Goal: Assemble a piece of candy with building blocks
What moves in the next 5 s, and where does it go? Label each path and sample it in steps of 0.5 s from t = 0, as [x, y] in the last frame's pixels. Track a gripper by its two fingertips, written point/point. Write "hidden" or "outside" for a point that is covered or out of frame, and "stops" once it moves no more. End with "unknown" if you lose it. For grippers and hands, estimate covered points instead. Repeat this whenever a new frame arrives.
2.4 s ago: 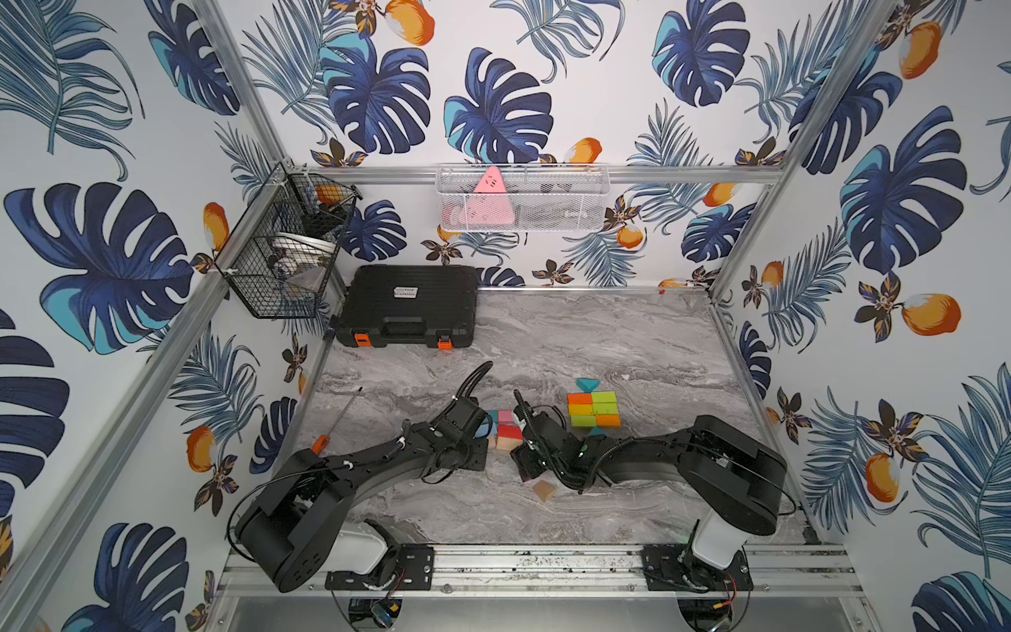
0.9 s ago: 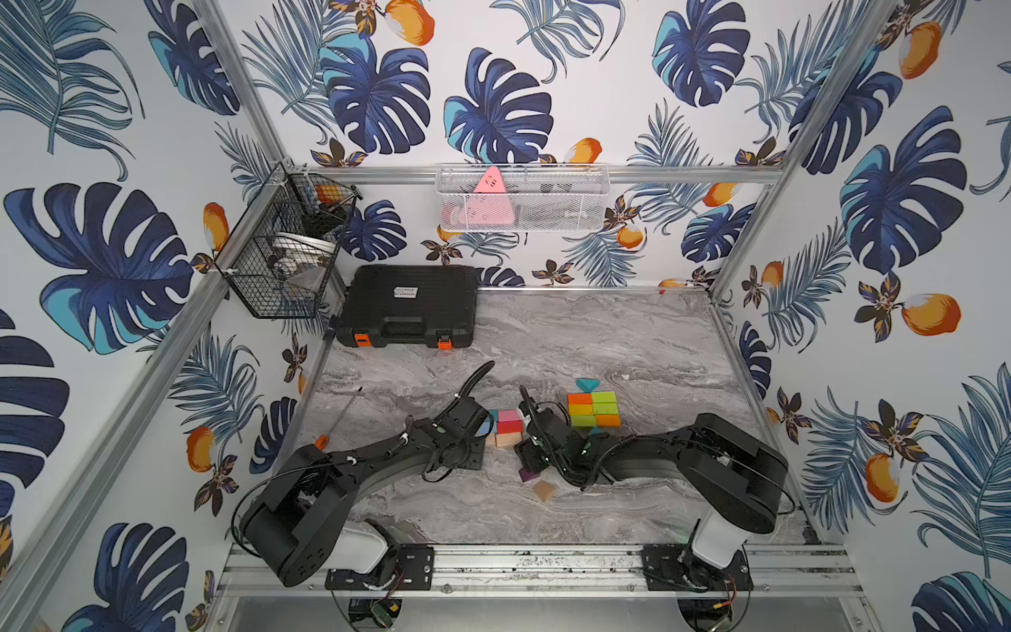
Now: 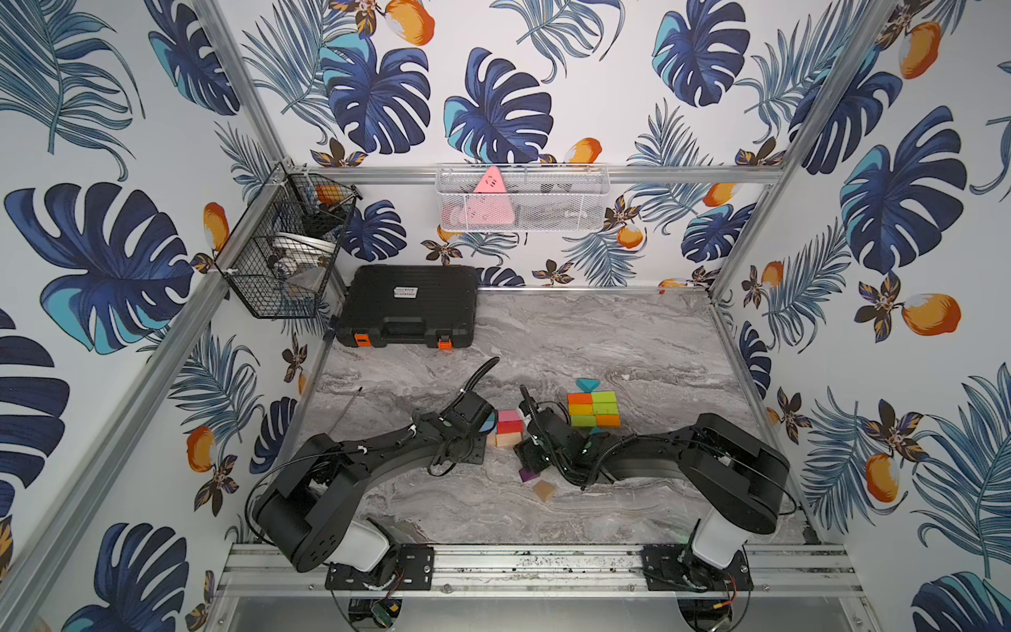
robot's left gripper: [459, 447]/[480, 450] [455, 438]/[477, 440] [445, 424]/[463, 422] [453, 428]/[470, 427] [457, 423]/[474, 422] [452, 426]/[470, 424] [445, 437]/[463, 434] [454, 441]/[470, 438] [459, 439]/[475, 437] [447, 449]/[464, 447] [448, 448]/[465, 445]
robot's right gripper: [516, 451]/[539, 437] [530, 448]/[553, 436] [532, 426]/[556, 416] [526, 418]/[549, 408] [525, 417]/[548, 407] [528, 419]/[551, 408] [534, 426]/[558, 416] [531, 427]/[554, 417] [530, 426]/[553, 416] [534, 432]/[558, 421] [527, 426]/[550, 416]

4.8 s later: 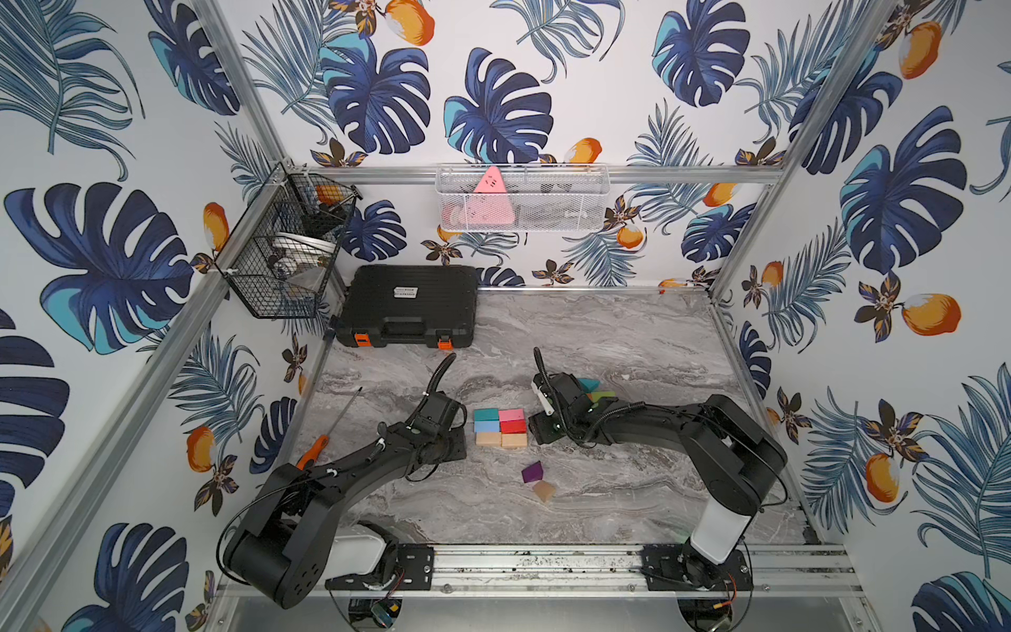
robot's left gripper: [448, 448]/[465, 446] [448, 447]/[465, 444] [446, 450]/[463, 447] [443, 455]/[460, 453] [444, 455]/[460, 453] [444, 455]/[461, 452] [445, 438]/[462, 436] [435, 412]/[455, 412] stops
robot's right gripper: [530, 428]/[553, 417] [527, 427]/[549, 416] [527, 429]/[550, 418] [535, 436]/[558, 425] [532, 443]/[553, 431] [527, 441]/[549, 429] [531, 432]/[554, 419] [534, 468]/[545, 432] [539, 483]/[541, 448] [537, 487]/[538, 460] [533, 485]/[534, 462]

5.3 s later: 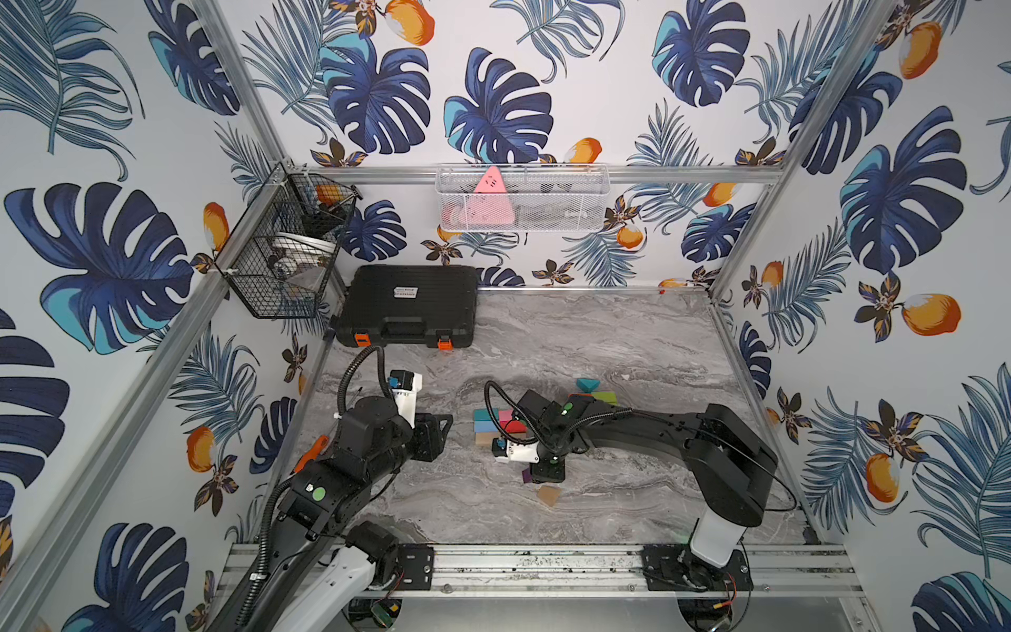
purple triangular block: [532, 474] [532, 476] [531, 476] [515, 426] [504, 389] stops
robot's right gripper: [534, 482]/[535, 464] [535, 483]/[535, 465] [534, 480]/[534, 469] [519, 432]/[523, 423] [506, 391]/[511, 388] [500, 395]/[505, 394] [498, 397]/[503, 397] [497, 398]/[503, 398] [500, 393]/[508, 393] [511, 380]/[523, 378] [539, 440]/[558, 428]

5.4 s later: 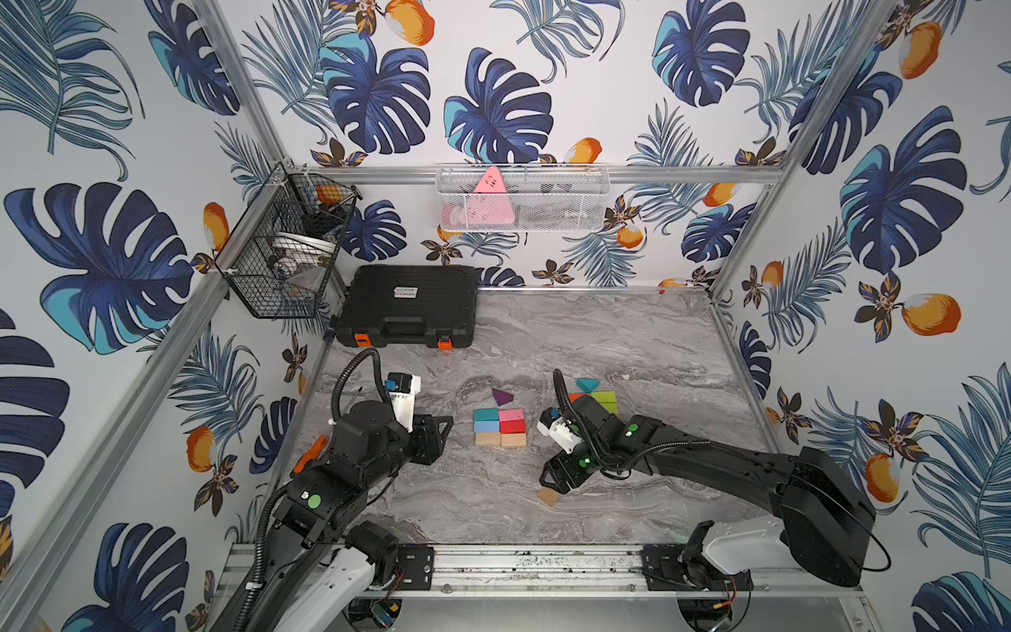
tan triangular block: [548, 495] [543, 488] [538, 482] [532, 476] [524, 462] [516, 452] [505, 459] [497, 461] stops
robot's right gripper: [541, 481]/[562, 463] [541, 505]/[559, 487] [545, 505]/[554, 496] [533, 483]/[539, 472] [510, 469]/[512, 456] [506, 469]/[506, 456] [501, 468]/[501, 456] [499, 469]/[498, 456] [500, 475]/[498, 458] [505, 488]/[504, 461] [507, 488]/[521, 456]

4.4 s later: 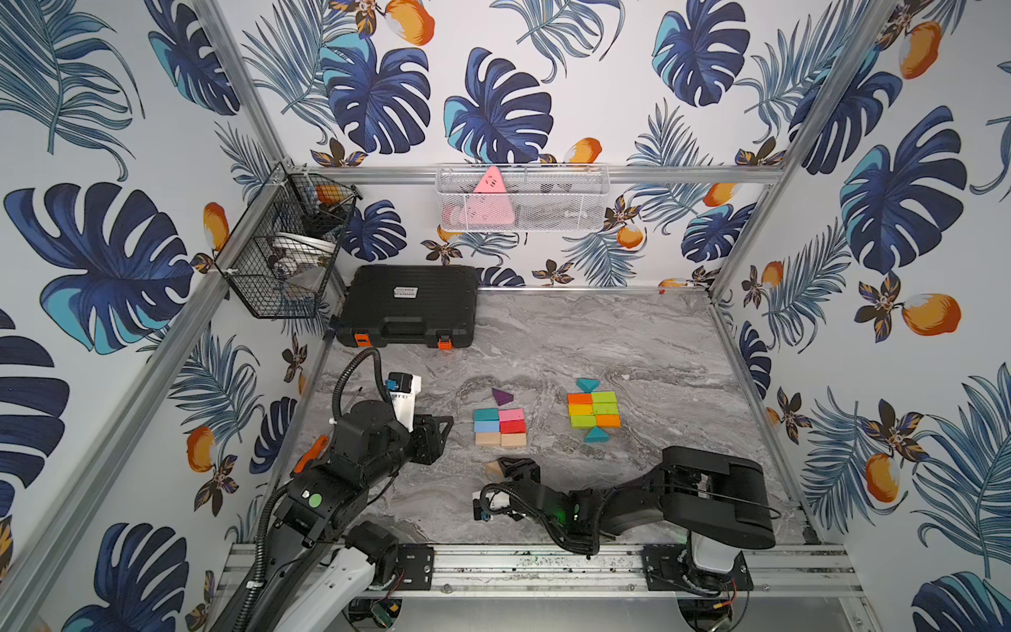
robot's right gripper: [502, 484]/[501, 461] [508, 484]/[521, 451] [507, 489]/[523, 466] [506, 481]/[519, 466] [504, 473]/[512, 464] stops

